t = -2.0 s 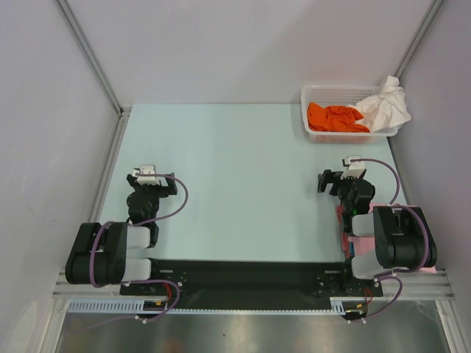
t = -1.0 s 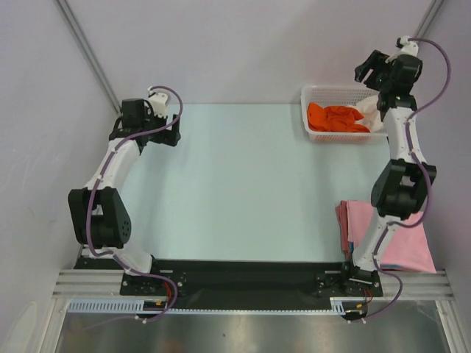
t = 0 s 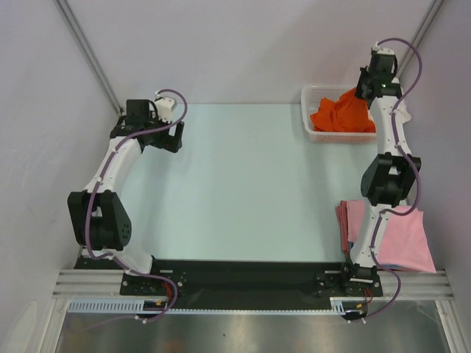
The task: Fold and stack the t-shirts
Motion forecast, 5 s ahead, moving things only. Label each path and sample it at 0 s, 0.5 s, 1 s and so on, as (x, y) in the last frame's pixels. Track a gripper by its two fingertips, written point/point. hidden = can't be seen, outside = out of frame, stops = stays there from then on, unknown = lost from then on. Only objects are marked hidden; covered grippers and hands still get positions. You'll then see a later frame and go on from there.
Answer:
orange t-shirt: (344, 115) (298, 111) (223, 165) (259, 192) (259, 192) (260, 190) (240, 179) (220, 175) (217, 188) (229, 181) (230, 182)
robot's left gripper: (160, 137)/(181, 145) (136, 134)/(160, 141) (138, 137)/(161, 144) (171, 168)/(188, 179) (208, 185)/(219, 195) (219, 193)/(219, 193) (194, 170)/(194, 170) (142, 136)/(142, 136) (141, 117)/(141, 117) (184, 117)/(184, 117) (179, 98)/(197, 113)
robot's right gripper: (362, 93)/(362, 93) (280, 52)/(280, 52) (263, 94)/(263, 94) (275, 142)/(293, 140) (252, 233)/(266, 219) (236, 245)/(244, 235) (262, 196)/(262, 196) (312, 145)/(312, 145) (306, 94)/(306, 94) (279, 102)/(279, 102) (276, 104)/(291, 103)

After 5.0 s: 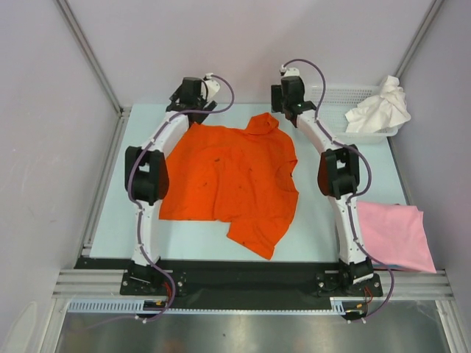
orange t-shirt: (230, 182) (230, 182) (230, 182) (231, 176) (231, 155) (217, 157) (221, 114) (234, 90) (230, 160) (230, 163) (230, 157)
robot's left gripper: (180, 99)/(197, 113) (167, 162)/(179, 178) (151, 197)/(160, 215) (154, 204)/(154, 204) (135, 160)/(135, 160) (108, 112)/(108, 112) (121, 69)/(121, 69) (140, 105)/(140, 105) (155, 191)/(155, 191) (153, 196)/(153, 196) (157, 171)/(157, 171)
robot's right gripper: (276, 105)/(292, 104) (285, 156)/(301, 157) (277, 226)/(293, 226) (282, 230)/(282, 230) (308, 159)/(308, 159) (324, 99)/(324, 99) (306, 40)/(306, 40) (306, 75)/(306, 75) (298, 182)/(298, 182) (295, 190)/(295, 190) (291, 166)/(291, 166)

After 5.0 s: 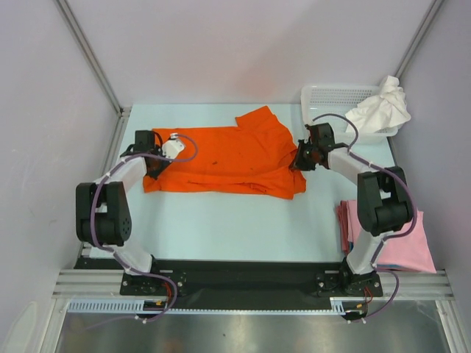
robot's left gripper: (157, 171)/(157, 171) (145, 158)/(155, 167) (141, 164)/(149, 173) (149, 171)/(149, 171) (147, 170)/(147, 170) (147, 168)/(147, 168) (147, 167)/(147, 167) (148, 165)/(148, 165) (145, 166)/(148, 167) (140, 162)/(149, 169) (148, 177)/(155, 186)
robot's right gripper: (291, 167)/(291, 167) (292, 158)/(299, 160) (289, 181)/(296, 182) (291, 187)/(291, 187) (293, 178)/(293, 178) (292, 182)/(296, 183) (289, 183)/(289, 183) (291, 155)/(291, 155) (291, 152)/(291, 152) (299, 157)/(309, 160) (298, 181)/(307, 184)

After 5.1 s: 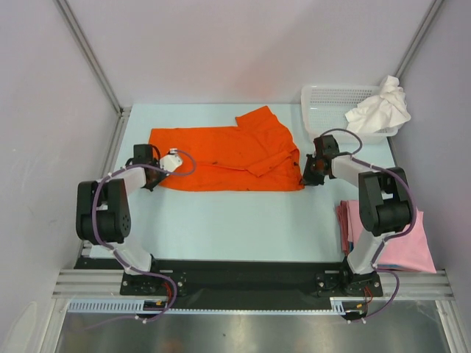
orange t-shirt: (229, 155) (233, 172) (231, 187) (231, 187) (231, 187) (231, 187) (231, 187) (230, 190) (229, 196) stops
robot's left gripper: (151, 182)/(152, 182) (147, 193)/(147, 193) (139, 202)/(152, 220) (134, 145)/(150, 148) (142, 149)/(159, 149) (153, 152)/(161, 152) (154, 157)/(163, 157) (160, 162)/(160, 162) (152, 178)/(152, 178) (148, 184)/(148, 184) (135, 174)/(147, 180)
robot's right gripper: (302, 183)/(302, 183) (313, 202)/(313, 202) (315, 211)/(327, 217) (290, 119)/(301, 121) (272, 135)/(285, 135) (275, 136)/(275, 136) (275, 134)/(275, 134) (278, 142)/(278, 142) (297, 182)/(297, 182) (298, 193)/(298, 193) (304, 192)/(315, 194)

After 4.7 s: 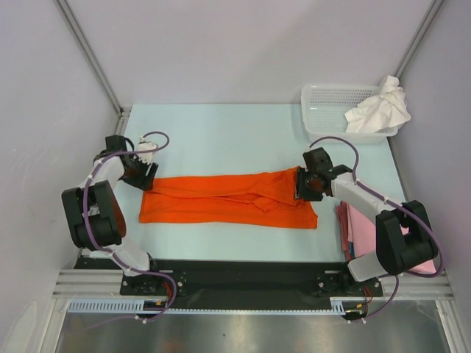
orange t-shirt: (231, 199) (231, 199) (231, 199) (231, 199) (231, 199) (231, 199) (231, 199) (229, 199) (227, 191) (237, 185) (244, 184)
robot's left gripper: (138, 182)/(151, 188) (145, 173)/(157, 180) (143, 187)/(155, 195) (137, 166)/(153, 170) (154, 180)/(154, 180) (154, 180)/(154, 180) (154, 182)/(154, 182) (155, 193)/(155, 193) (169, 215)/(169, 215) (206, 231)/(206, 231) (228, 232)/(228, 236)
robot's right gripper: (295, 197)/(305, 199) (308, 195)/(320, 199) (306, 214)/(318, 219) (292, 166)/(302, 170) (302, 173)/(302, 173) (299, 171)/(308, 174) (310, 211)/(321, 215) (308, 210)/(308, 210) (290, 154)/(290, 154) (275, 129)/(275, 129) (271, 120)/(273, 121)

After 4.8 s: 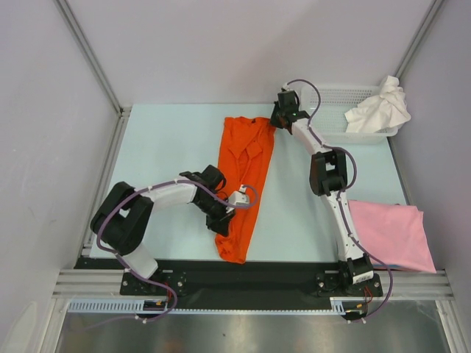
orange t-shirt: (244, 184) (244, 183) (244, 183) (244, 180) (245, 175) (246, 171) (246, 171) (246, 171) (246, 174) (246, 177) (246, 168)
robot's left gripper: (227, 235)/(227, 235) (215, 229)/(216, 240) (198, 229)/(201, 241) (197, 227)/(201, 240) (200, 226)/(204, 239) (213, 220)/(211, 234) (231, 216)/(221, 232) (238, 225)/(226, 238) (226, 237)/(226, 237) (220, 240)/(220, 240) (222, 222)/(222, 222)
robot's right gripper: (272, 123)/(272, 123) (266, 118)/(275, 120) (273, 122)/(285, 124) (269, 151)/(274, 153) (267, 134)/(269, 135) (274, 160)/(283, 161) (273, 228)/(282, 228) (265, 229)/(273, 229) (270, 234)/(270, 234) (275, 237)/(275, 237) (274, 223)/(274, 223)

